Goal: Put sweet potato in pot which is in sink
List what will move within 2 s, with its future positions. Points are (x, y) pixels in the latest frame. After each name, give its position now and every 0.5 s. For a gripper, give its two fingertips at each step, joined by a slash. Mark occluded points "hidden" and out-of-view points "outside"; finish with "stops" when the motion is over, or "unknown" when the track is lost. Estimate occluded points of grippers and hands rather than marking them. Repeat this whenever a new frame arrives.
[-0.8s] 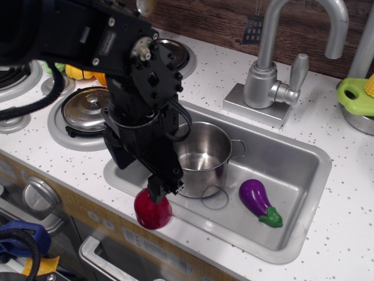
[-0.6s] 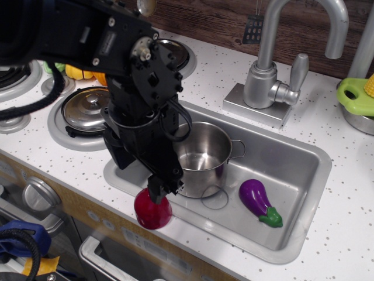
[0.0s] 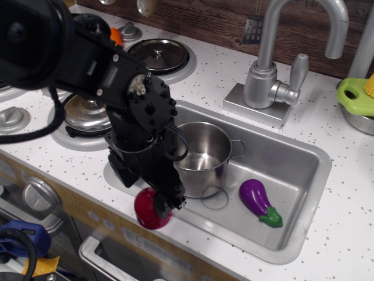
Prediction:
dark red toy sweet potato: (153, 208) (152, 206) (150, 197) (167, 163) (196, 149)
black robot gripper: (129, 186)/(162, 216) (127, 194)/(160, 221) (129, 189)/(160, 213) (150, 155)/(175, 181) (176, 121)/(198, 149)

